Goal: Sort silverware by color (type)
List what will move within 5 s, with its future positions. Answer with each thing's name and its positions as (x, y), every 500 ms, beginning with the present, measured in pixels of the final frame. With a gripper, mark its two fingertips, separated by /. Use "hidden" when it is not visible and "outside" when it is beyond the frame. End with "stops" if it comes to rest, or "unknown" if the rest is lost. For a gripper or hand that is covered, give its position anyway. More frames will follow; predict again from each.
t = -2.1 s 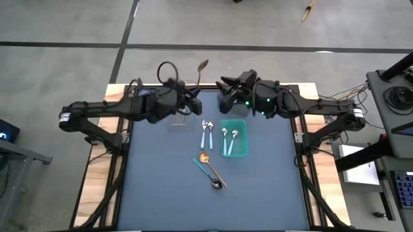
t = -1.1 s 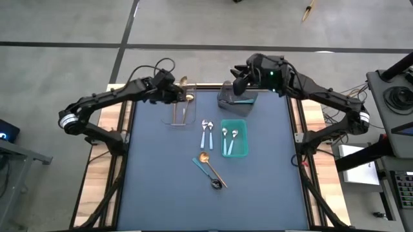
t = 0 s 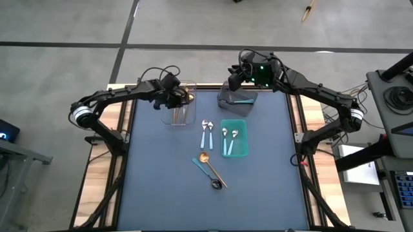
robot's left gripper: (181, 106)/(182, 106) (181, 105)/(181, 105) (180, 105)/(181, 105) (180, 107)/(181, 107) (180, 107)/(181, 107) (180, 107)/(181, 107) (188, 100)/(189, 101) (190, 99)/(190, 99) (188, 101)/(188, 101) (185, 102)/(186, 102) (182, 99)/(186, 101)

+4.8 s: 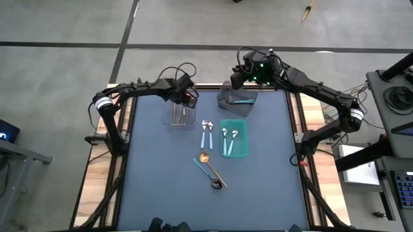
gold spoon: (180, 107) (181, 107) (181, 107) (181, 107) (181, 107) (182, 105) (183, 101) (189, 92) (199, 81) (209, 78) (210, 84)
robot's left gripper: (182, 100)/(186, 101) (181, 100)/(185, 102) (179, 104)/(183, 105) (178, 105)/(182, 106) (180, 105)/(182, 106) (181, 105)/(181, 105) (181, 101)/(181, 101) (195, 89)/(195, 89) (200, 81)/(200, 81) (208, 78)/(208, 78) (209, 82)/(209, 82)
robot's right gripper: (233, 69)/(235, 67) (233, 69)/(235, 67) (233, 69)/(235, 67) (233, 69)/(235, 67) (233, 69)/(235, 67) (233, 68)/(235, 67) (233, 68)/(235, 67) (227, 74)/(228, 72) (219, 82)/(219, 80) (219, 83)/(219, 81) (222, 80)/(221, 76)

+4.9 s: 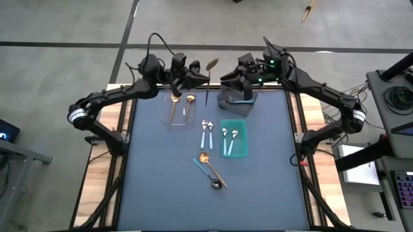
gold spoon: (210, 81) (212, 95) (219, 96) (222, 96) (226, 96) (226, 95) (221, 92) (209, 89) (202, 85) (198, 84) (197, 84)
robot's left gripper: (209, 80)/(209, 80) (212, 93)/(212, 93) (219, 94)/(219, 94) (225, 93)/(225, 93) (227, 93)/(226, 94) (218, 80)/(214, 81) (195, 69)/(196, 71) (192, 77)/(193, 79) (185, 81)/(189, 84) (196, 82)/(203, 88) (199, 81)/(204, 85)
robot's right gripper: (221, 82)/(220, 79) (225, 74)/(223, 65) (227, 83)/(223, 74) (225, 85)/(221, 78) (225, 83)/(225, 83) (223, 82)/(222, 81) (222, 84)/(222, 84) (205, 78)/(205, 78) (200, 75)/(200, 75) (199, 69)/(199, 69) (198, 70)/(198, 70)

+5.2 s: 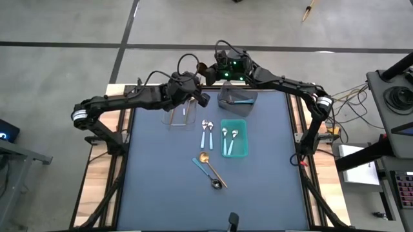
gold spoon: (197, 84) (197, 86) (195, 88) (188, 93) (183, 100) (183, 104) (183, 105) stops
robot's left gripper: (200, 82)/(202, 84) (202, 84)/(202, 84) (199, 86)/(199, 86) (190, 93)/(190, 93) (184, 97)/(184, 97) (179, 97)/(179, 97) (183, 101)/(183, 101) (183, 104)/(183, 104) stops
robot's right gripper: (198, 71)/(198, 70) (198, 71)/(198, 71) (197, 71)/(198, 70) (199, 67)/(201, 66) (208, 61)/(212, 60) (210, 63)/(214, 61) stops

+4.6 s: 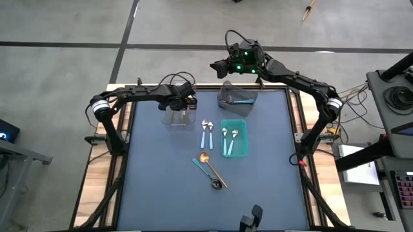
robot's left gripper: (182, 107)/(183, 107) (180, 104)/(182, 104) (185, 99)/(186, 100) (189, 102)/(190, 102) (191, 104)/(192, 105) (191, 105)/(192, 106) (188, 102)/(190, 105) (187, 101)/(189, 105) (187, 103)/(190, 107) stops
robot's right gripper: (210, 65)/(214, 63) (211, 66)/(215, 64) (218, 68)/(222, 64) (229, 66)/(232, 62) (229, 68)/(232, 64) (229, 68)/(233, 64) (229, 68)/(233, 64) (230, 70)/(234, 66) (231, 73)/(235, 69) stops

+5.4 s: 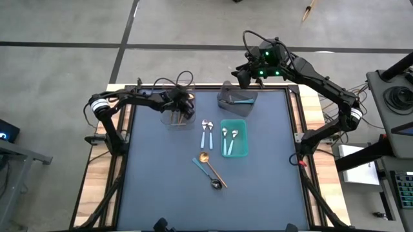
gold spoon: (181, 108) (181, 107) (180, 106) (181, 99) (186, 88) (190, 77) (194, 67) (191, 63) (197, 70) (207, 81) (215, 80)
robot's left gripper: (186, 105)/(188, 106) (187, 105)/(187, 106) (187, 105)/(187, 105) (187, 100)/(187, 100) (184, 88)/(184, 88) (192, 77)/(192, 77) (196, 68)/(196, 68) (193, 60)/(193, 60) (198, 70)/(198, 70) (210, 81)/(210, 81) (217, 81)/(217, 81)
robot's right gripper: (231, 73)/(235, 69) (231, 73)/(235, 69) (232, 73)/(235, 69) (232, 73)/(235, 69) (230, 76)/(234, 72) (217, 79)/(217, 74) (212, 66)/(213, 62) (215, 60)/(218, 57) (223, 63)/(224, 58) (230, 76)/(230, 68) (230, 80)/(229, 73)

